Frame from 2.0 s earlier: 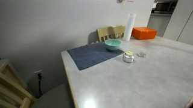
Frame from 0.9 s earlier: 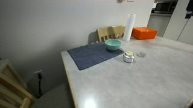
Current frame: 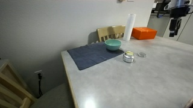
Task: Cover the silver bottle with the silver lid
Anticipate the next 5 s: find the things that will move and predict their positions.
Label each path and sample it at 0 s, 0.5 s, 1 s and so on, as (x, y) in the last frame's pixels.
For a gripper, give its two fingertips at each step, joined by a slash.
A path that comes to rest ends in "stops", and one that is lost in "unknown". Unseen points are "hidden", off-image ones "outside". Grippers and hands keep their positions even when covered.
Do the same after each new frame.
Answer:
silver lid: (142, 55) (142, 55) (142, 55) (142, 55) (142, 55) (142, 55) (142, 55) (142, 54) (142, 53) (140, 48) (139, 44)
gripper: (175, 35)/(172, 37) (167, 36)/(164, 38) (159, 46)/(156, 49) (158, 47)/(155, 51) (153, 53)/(150, 57) (146, 50)/(143, 55) (144, 53)/(141, 56) (144, 54)/(141, 58) (144, 53)/(142, 57) (143, 51)/(141, 55) (140, 42)/(138, 48)

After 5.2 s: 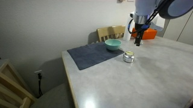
silver lid: (138, 42) (138, 43) (139, 48) (138, 53) (136, 52) (133, 52) (131, 52) (130, 52) stops
gripper: (140, 40)/(138, 45) (139, 40)/(138, 45) (140, 47)/(140, 51) (138, 52)/(139, 57) (136, 50)/(138, 55) (133, 49)/(135, 54) (131, 49)/(134, 54) (130, 51)/(133, 55) (129, 49)/(132, 54) (130, 49)/(133, 53) (129, 50)/(133, 54)

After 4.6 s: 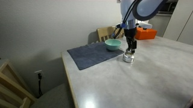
silver lid: (130, 51) (130, 52) (129, 53) (128, 54) (126, 55) (125, 56) (125, 56) (125, 57) (125, 57) (127, 58) (130, 59)
silver bottle: (128, 57) (128, 57) (128, 58) (127, 59) (126, 60) (125, 60) (125, 61) (125, 61) (125, 62) (127, 63) (129, 64)
gripper: (130, 49)/(133, 53) (129, 50)/(133, 54) (128, 51)/(132, 54) (127, 52)/(131, 56) (126, 53)/(130, 57) (125, 53)/(129, 57) (125, 53)/(128, 58) (124, 53)/(128, 58) (124, 54)/(128, 59) (126, 55)/(130, 60) (129, 57)/(133, 61)

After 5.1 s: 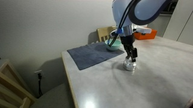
silver lid: (130, 59) (133, 61) (132, 56) (134, 51) (136, 54) (135, 53) (137, 49) (139, 51) (140, 54) (139, 55) (138, 55)
silver bottle: (130, 64) (132, 67) (131, 61) (132, 56) (135, 59) stops
gripper: (129, 57)/(134, 61) (131, 59)/(136, 63) (131, 53)/(135, 59) (133, 47)/(136, 53) (136, 50)/(138, 56) (135, 50)/(137, 56) (137, 46)/(139, 52) (140, 48)/(142, 53) (140, 51)/(143, 56) (139, 53)/(142, 58) (137, 53)/(141, 58)

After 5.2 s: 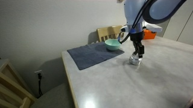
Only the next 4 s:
gripper: (137, 52)/(140, 57) (136, 50)/(139, 55) (137, 49)/(140, 53) (136, 52)/(140, 56) (135, 52)/(138, 56) (135, 51)/(138, 56) (135, 52)/(139, 56) (136, 54)/(140, 58) (136, 53)/(141, 59)

